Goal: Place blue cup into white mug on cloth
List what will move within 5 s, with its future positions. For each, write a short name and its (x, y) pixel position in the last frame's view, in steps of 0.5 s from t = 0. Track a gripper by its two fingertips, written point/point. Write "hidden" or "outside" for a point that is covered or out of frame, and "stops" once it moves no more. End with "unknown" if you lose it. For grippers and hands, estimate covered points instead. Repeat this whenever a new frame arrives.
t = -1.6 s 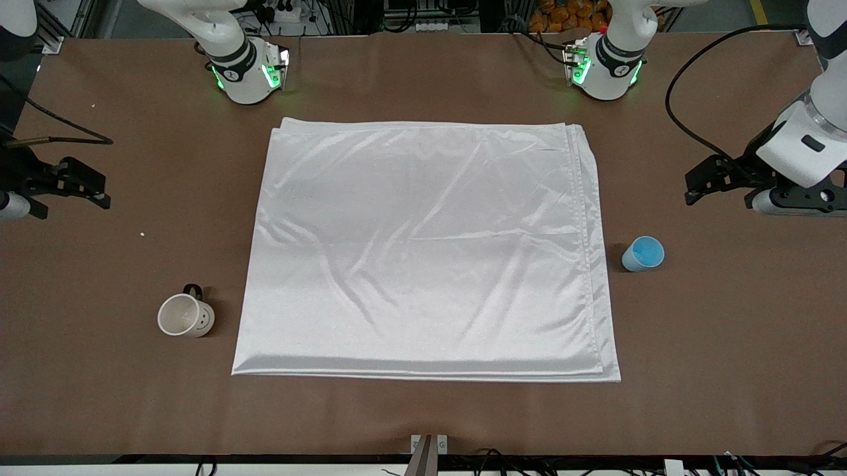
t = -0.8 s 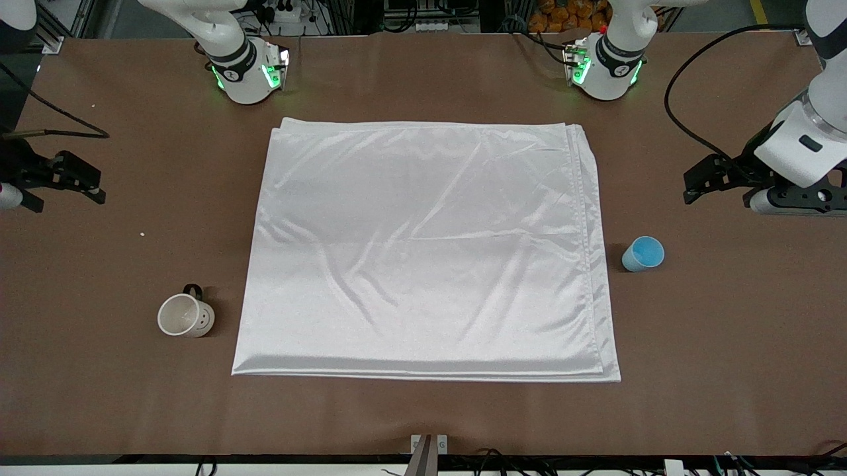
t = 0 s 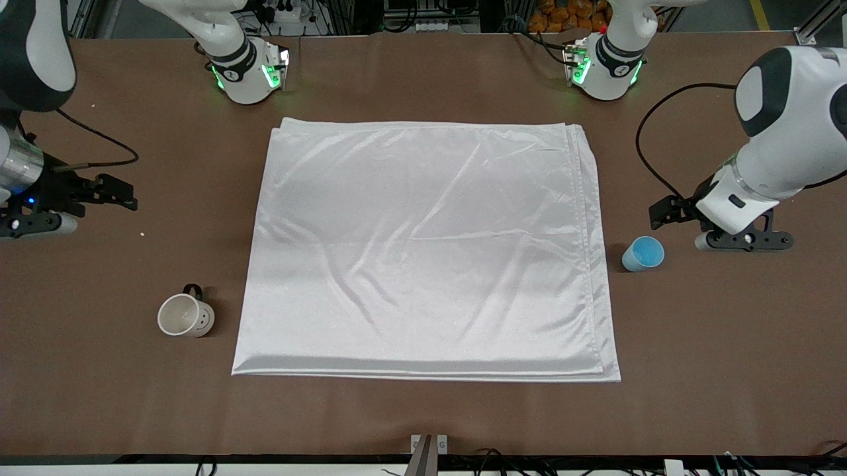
white mug: (185, 313) (185, 313) (185, 313) (185, 313) (185, 313) (185, 313) (192, 320) (214, 321) (264, 307) (340, 277) (389, 270)
blue cup: (643, 254) (643, 254) (643, 254) (642, 254) (642, 254) (642, 254) (641, 254) (645, 257) (661, 259) (690, 256) (710, 245)
robot's left gripper: (654, 226)/(700, 227) (631, 237)/(671, 236) (622, 247)/(659, 247) (612, 249)/(648, 248) (609, 249)/(644, 249) (612, 250)/(635, 250) (626, 252)/(628, 252) (627, 255)/(629, 255) (649, 262)/(651, 263) (678, 256)/(680, 256) (695, 239)/(697, 239)
robot's right gripper: (86, 211)/(134, 205) (129, 243)/(169, 238) (157, 268)/(192, 264) (169, 279)/(202, 275) (174, 282)/(204, 279) (182, 286)/(202, 284) (190, 290)/(197, 289) (202, 292)/(210, 290) (275, 273)/(283, 272) (347, 242)/(354, 242) (396, 239)/(403, 240)

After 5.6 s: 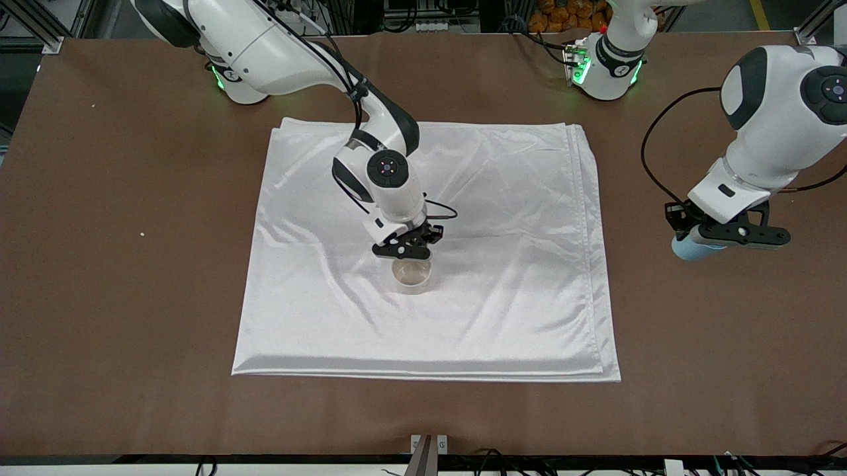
blue cup: (696, 242) (674, 245) (604, 250) (526, 249) (469, 252) (438, 262) (420, 268) (411, 272) stops
robot's left gripper: (679, 237)/(681, 238) (655, 239)/(658, 239) (593, 248)/(595, 248) (507, 245)/(509, 245) (449, 244)/(451, 244) (426, 258)/(428, 258) (402, 265)/(404, 265) (398, 260)/(400, 260) (387, 261)/(408, 259) (398, 263)/(439, 257) (479, 244)/(523, 239)
robot's right gripper: (413, 244)/(424, 245) (388, 243)/(424, 247) (318, 233)/(363, 232) (179, 230)/(231, 228) (117, 210)/(170, 214) (86, 197)/(141, 201) (70, 199)/(123, 201) (64, 201)/(118, 200) (69, 201)/(124, 199) (72, 195)/(127, 190) (72, 190)/(127, 184)

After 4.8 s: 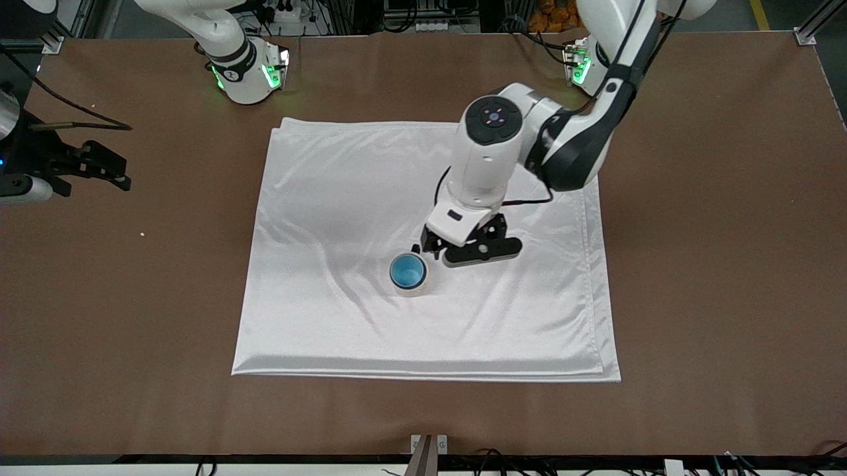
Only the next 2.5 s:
robot's left gripper: (437, 256)/(480, 249) (540, 223)/(587, 220) (583, 176)/(633, 175) (640, 172)/(694, 172) (657, 180)/(711, 182) (654, 179)/(709, 181)

